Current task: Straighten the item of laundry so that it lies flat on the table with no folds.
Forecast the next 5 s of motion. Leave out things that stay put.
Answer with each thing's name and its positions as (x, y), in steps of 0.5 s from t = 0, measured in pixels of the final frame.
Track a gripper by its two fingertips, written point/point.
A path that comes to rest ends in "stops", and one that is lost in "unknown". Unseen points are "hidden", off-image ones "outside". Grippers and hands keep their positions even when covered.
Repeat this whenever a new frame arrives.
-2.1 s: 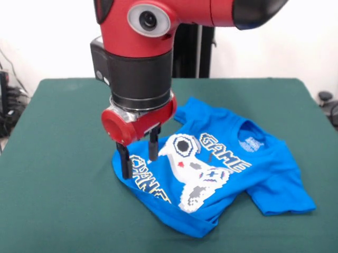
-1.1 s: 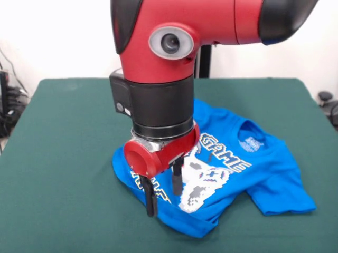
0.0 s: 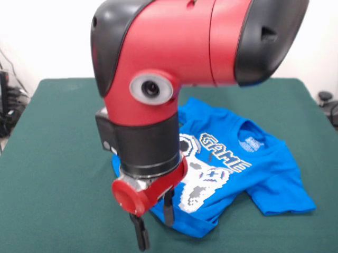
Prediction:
blue printed T-shirt: (213, 167) (213, 167) (213, 167) (213, 167) (213, 167) (213, 167) (213, 167) (213, 167) (213, 167) (212, 168) (206, 174)
gripper: (170, 226)/(151, 243) (174, 230)/(157, 248) (200, 212)/(185, 231) (227, 204)/(214, 224) (211, 208)/(199, 227) (199, 211)/(188, 229) (203, 218)/(191, 236) (203, 221)/(191, 239) (197, 228)/(184, 245) (187, 235)/(174, 252) (161, 249)/outside

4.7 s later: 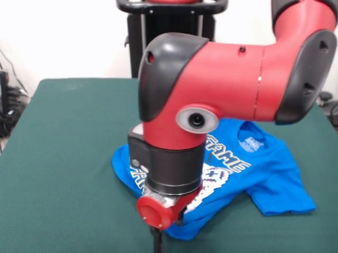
blue printed T-shirt: (211, 168) (202, 178) (200, 180) (198, 182) (199, 184) (205, 186) (214, 187) (217, 188) (216, 187) (219, 193) (219, 205)
gripper: (181, 238)/outside outside outside outside outside outside (194, 234)/(176, 252) (199, 227)/(183, 244) (190, 224)/(174, 241) (199, 222)/(182, 239) (234, 226)/(213, 242)

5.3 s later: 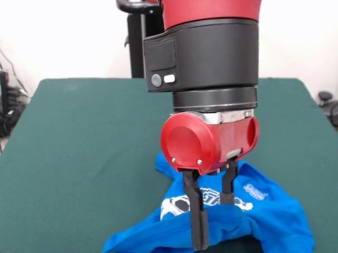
blue printed T-shirt: (219, 213) (218, 216) (218, 216) (217, 217) (215, 225) stops
gripper: (233, 227)/(212, 243) (192, 226)/(173, 241) (170, 207)/(156, 223) (172, 191)/(160, 208) (182, 181)/(169, 198) (201, 170)/(186, 184) (205, 164)/(190, 178) (208, 139)/(194, 154) (220, 133)/(207, 150) (239, 154)/(228, 172) (232, 166)/(222, 185)

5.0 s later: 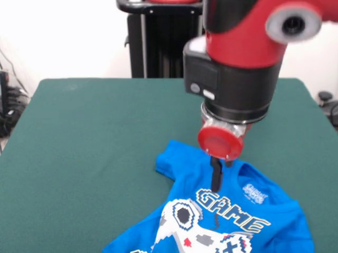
gripper: (232, 166)/(222, 185) (214, 174)/(204, 191) (216, 159)/(206, 175) (250, 134)/(242, 149) (267, 130)/(261, 145) (256, 129)/(249, 143) (243, 124)/(234, 137) (237, 114)/(227, 123) (243, 114)/(232, 120) (236, 130)/(224, 135) (221, 145)/(207, 150)

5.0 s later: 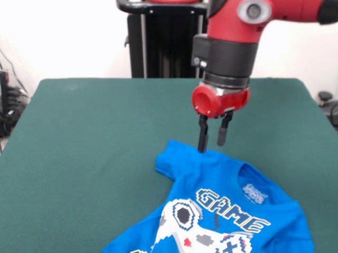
blue printed T-shirt: (214, 228) (214, 228) (214, 228) (216, 227) (216, 227) (215, 227) (215, 227) (214, 228) (214, 228) (215, 225) (215, 218)
gripper: (222, 145)/(208, 149) (215, 158)/(200, 163) (217, 165)/(203, 171) (225, 167)/(210, 174) (228, 167)/(213, 174) (215, 165)/(201, 173) (213, 167)/(203, 173) (207, 170)/(207, 170) (208, 169)/(208, 169) (211, 157)/(211, 157) (210, 148)/(210, 148)

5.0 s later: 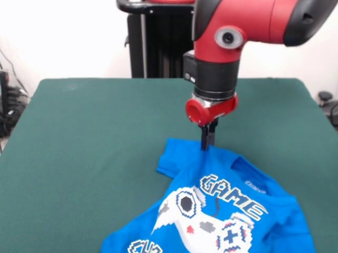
blue printed T-shirt: (215, 218) (214, 212) (213, 210) (213, 209) (211, 201) (209, 189) (206, 178) (203, 168) (201, 158) (199, 150) (199, 145)
gripper: (209, 148)/(209, 148) (203, 152)/(203, 152) (202, 152)/(202, 152) (201, 150)/(201, 150) (200, 145)/(200, 145) (196, 135)/(196, 135) (194, 126)/(194, 126) (192, 119)/(192, 119) (190, 112)/(190, 112) (190, 105)/(190, 105) (192, 100)/(192, 100)

